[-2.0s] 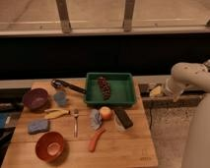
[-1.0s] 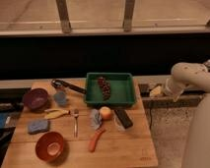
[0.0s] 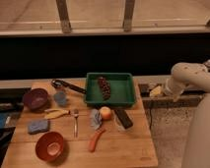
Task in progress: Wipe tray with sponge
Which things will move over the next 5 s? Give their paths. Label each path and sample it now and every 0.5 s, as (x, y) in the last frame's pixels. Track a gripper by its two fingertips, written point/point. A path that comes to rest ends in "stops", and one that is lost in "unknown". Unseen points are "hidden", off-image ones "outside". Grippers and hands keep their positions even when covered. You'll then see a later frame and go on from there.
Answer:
robot's right gripper: (151, 97)/(171, 100) (150, 97)/(171, 99) (132, 101)/(150, 95) (109, 113)/(124, 99) (104, 116)/(119, 101) (107, 117)/(121, 103) (96, 112)/(108, 96) (76, 107)/(86, 89) (60, 114)/(67, 93) (62, 115)/(69, 94) (46, 116)/(49, 96)

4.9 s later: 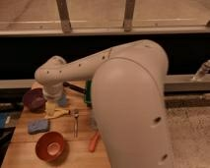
robot's right gripper: (51, 115)/(55, 95) (30, 119)/(32, 100) (30, 120)/(31, 101) (26, 128)/(28, 109) (25, 130)/(28, 112) (28, 131)/(32, 112) (33, 134)/(39, 116) (34, 137)/(39, 119) (36, 139)/(42, 122) (38, 135)/(42, 126) (41, 130)/(41, 129)

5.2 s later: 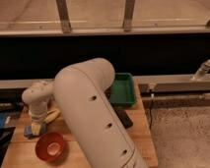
blue sponge: (35, 130) (25, 120) (41, 113) (56, 107) (63, 104) (66, 101) (70, 98) (78, 95) (84, 95) (85, 99) (84, 100)
yellow banana peel: (53, 115) (46, 114) (56, 113) (67, 112) (74, 111) (77, 110) (77, 109) (80, 112) (79, 117) stops
robot's right gripper: (38, 129)/(38, 128) (29, 120)/(29, 118) (40, 111)/(40, 110) (59, 107)/(59, 105) (68, 104)/(69, 103) (68, 103)/(70, 100) (69, 102)/(76, 92) (75, 103)/(83, 94) (81, 100)/(90, 92) (84, 103)/(89, 96) (83, 104)/(88, 98)

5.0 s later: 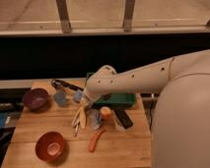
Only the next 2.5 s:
blue sponge: (84, 100) (97, 90) (111, 81) (118, 76) (118, 80) (118, 84)
robot's right gripper: (83, 104)/(88, 98) (90, 96)/(95, 91) (104, 82)/(110, 78) (116, 79)/(121, 75) (112, 83)/(118, 80) (114, 89)/(119, 87)

